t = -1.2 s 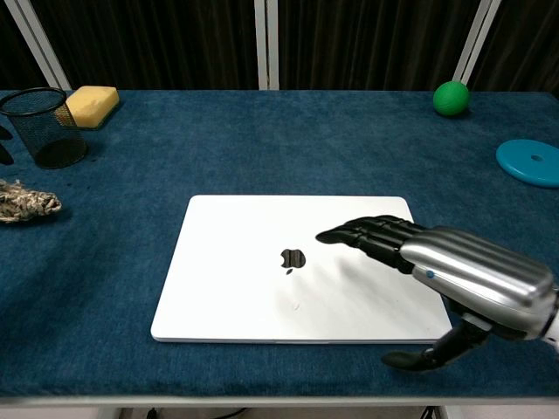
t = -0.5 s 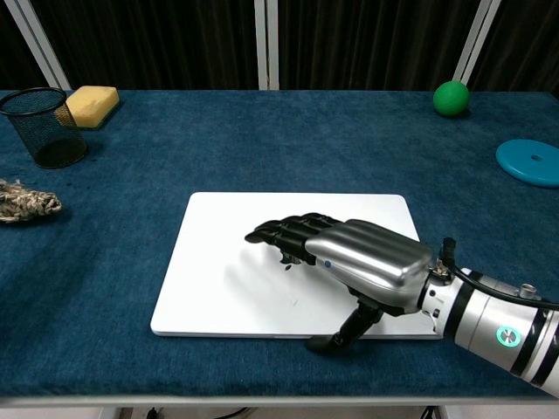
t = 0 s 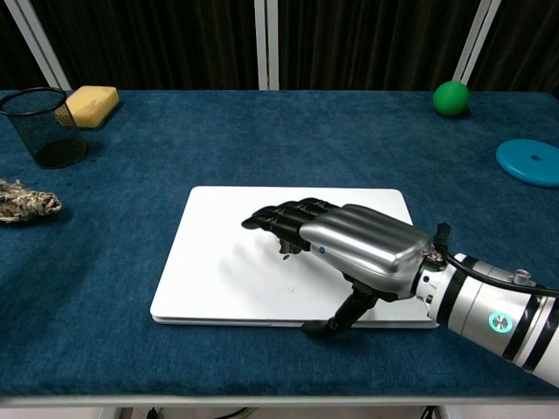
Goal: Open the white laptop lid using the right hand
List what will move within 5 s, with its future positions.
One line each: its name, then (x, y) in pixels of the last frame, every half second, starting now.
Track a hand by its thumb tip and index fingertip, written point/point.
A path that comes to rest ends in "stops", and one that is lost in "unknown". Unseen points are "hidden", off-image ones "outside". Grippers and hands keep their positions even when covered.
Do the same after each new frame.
white laptop: (294, 257) (291, 240) (283, 229) (281, 226) (281, 224) (282, 223) (283, 220) (284, 216) (284, 190) (285, 165) (286, 150)
left robot hand: outside outside (15, 344)/(65, 260) (81, 369)/(139, 274) (117, 351)/(172, 272) (132, 339)/(187, 280) (133, 336)/(192, 284) (133, 334)/(194, 284) (131, 332)/(192, 282) (126, 332)/(187, 280) (121, 334)/(183, 279)
right robot hand: (302, 328)/(242, 224) (296, 294)/(229, 202) (287, 267)/(214, 178) (284, 261)/(211, 172) (285, 259)/(212, 172) (287, 257)/(214, 171) (292, 237)/(222, 147) (303, 199)/(242, 102) (325, 140)/(273, 45) (345, 88)/(302, 12) (361, 47)/(328, 0)

